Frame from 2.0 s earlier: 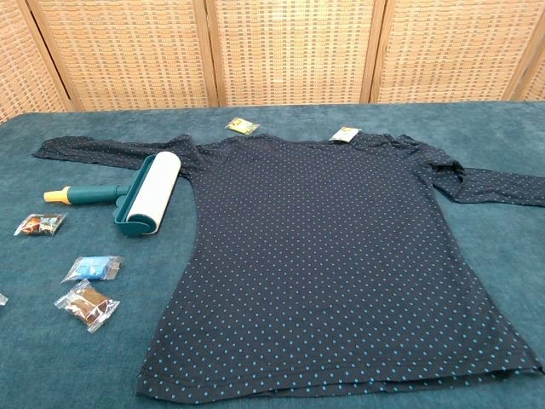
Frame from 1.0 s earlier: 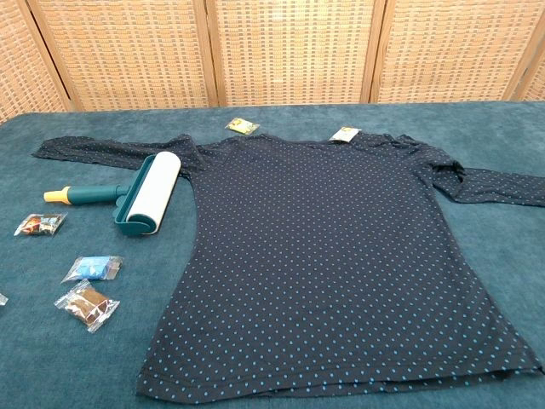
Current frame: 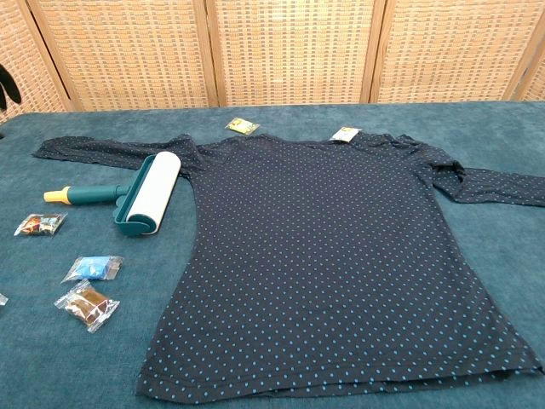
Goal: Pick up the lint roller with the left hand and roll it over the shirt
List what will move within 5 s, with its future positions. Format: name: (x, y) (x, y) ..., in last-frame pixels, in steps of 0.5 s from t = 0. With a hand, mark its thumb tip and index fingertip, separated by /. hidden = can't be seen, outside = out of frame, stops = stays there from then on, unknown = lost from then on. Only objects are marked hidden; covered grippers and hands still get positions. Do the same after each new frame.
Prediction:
teal lint roller: (132, 194) (132, 194) (132, 194) (132, 194) (132, 194) (132, 194) (133, 192) (134, 188) (138, 172) (148, 158) (192, 176)
left robot hand: (3, 136)/(19, 101) (57, 145)/(72, 122) (82, 169)/(92, 144) (90, 183)/(97, 162) (94, 197)/(100, 175) (97, 208)/(102, 183) (99, 209)/(104, 184) (101, 198)/(105, 178) (101, 179)/(108, 160) (104, 158)/(112, 140) (150, 170)/(159, 150)

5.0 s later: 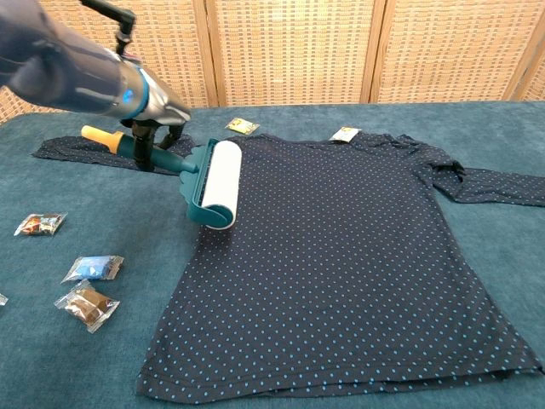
teal lint roller: (192, 176) (203, 199) (240, 208) (291, 213) (283, 215) (219, 208) (204, 207) (260, 215) (281, 220) (242, 209) (191, 181)
left robot hand: (150, 170)/(159, 150) (161, 188)/(173, 169) (195, 204)/(206, 183) (248, 212)/(258, 191) (238, 214)/(249, 192) (171, 206)/(184, 185) (159, 207)/(171, 186) (211, 216)/(224, 193) (231, 223)/(243, 199) (195, 213)/(207, 189) (146, 190)/(158, 165)

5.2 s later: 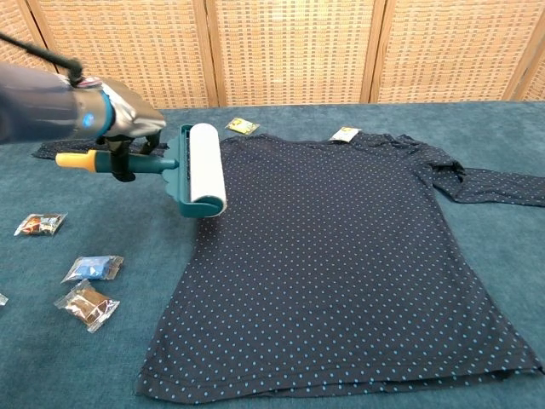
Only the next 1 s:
teal lint roller: (177, 168) (127, 211) (124, 211)
red wrapped candy: (40, 224) (2, 245) (0, 246)
blue wrapped candy: (93, 268) (86, 266) (76, 272)
left robot hand: (131, 179)/(143, 155) (95, 187)/(137, 142) (86, 161)/(117, 95)

